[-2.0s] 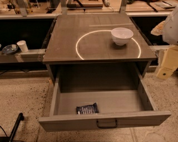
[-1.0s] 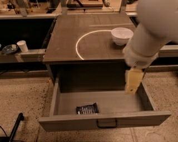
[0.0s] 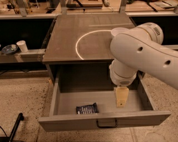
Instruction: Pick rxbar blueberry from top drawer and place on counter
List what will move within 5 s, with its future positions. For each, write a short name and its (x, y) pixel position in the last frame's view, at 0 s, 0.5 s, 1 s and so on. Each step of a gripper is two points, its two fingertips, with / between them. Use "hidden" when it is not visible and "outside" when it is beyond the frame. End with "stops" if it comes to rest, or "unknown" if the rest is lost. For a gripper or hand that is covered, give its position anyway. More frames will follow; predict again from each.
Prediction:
dark blue rxbar wrapper: (88, 110) (88, 110) (88, 110) (88, 110) (88, 110) (88, 110) (88, 110) (88, 112) (88, 115) (87, 114) (88, 112)
grey drawer with black handle: (102, 96) (102, 96) (102, 96) (102, 96) (102, 96) (102, 96) (102, 96) (103, 98) (103, 100) stops
robot gripper with tan fingers: (120, 106)/(110, 68) (115, 107)/(104, 70) (111, 106)/(99, 74) (107, 104)/(95, 80) (103, 102)/(91, 86) (102, 108)/(89, 91) (101, 113)/(87, 97) (98, 116)/(83, 103) (95, 119)/(80, 107) (91, 118)/(81, 109) (89, 116)/(82, 107)

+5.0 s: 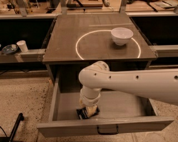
dark blue rxbar wrapper: (88, 112) (91, 113) (92, 113) (92, 114) (92, 114) stops
robot gripper with tan fingers: (89, 116)/(82, 107) (91, 100)/(88, 96) (92, 91)/(90, 89) (96, 102)/(86, 90) (100, 112)/(82, 90) (101, 120)/(80, 92) (98, 120)/(81, 97) (96, 120)/(81, 100) (96, 120)/(81, 102) (96, 120)/(82, 103) (95, 120)/(83, 106)

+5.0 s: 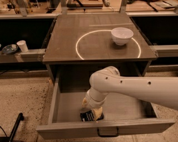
dark blue rxbar wrapper: (92, 115) (88, 113) (89, 113) (89, 113) (89, 113) (89, 113) (89, 113) (89, 116) (88, 116) (86, 115) (84, 113)
robot gripper with tan fingers: (95, 120)/(83, 106) (89, 113)/(84, 108) (87, 110)/(84, 107) (88, 108)/(85, 106) (92, 110)/(89, 108) (96, 113)/(89, 106) (106, 120)/(85, 97) (105, 122)/(84, 99) (97, 121)/(83, 106) (91, 120)/(82, 110) (89, 117)/(81, 107)

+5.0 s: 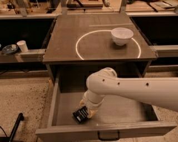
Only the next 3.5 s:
dark blue rxbar wrapper: (84, 113) (88, 104) (94, 91) (100, 73) (101, 55) (99, 42) (95, 38) (95, 47)
robot gripper with tan fingers: (89, 117)/(81, 107) (94, 110)/(85, 97) (100, 97)/(92, 84) (104, 79)/(98, 68) (103, 60)/(100, 50) (100, 47)/(99, 38) (94, 42)/(95, 34) (91, 44)/(94, 32)

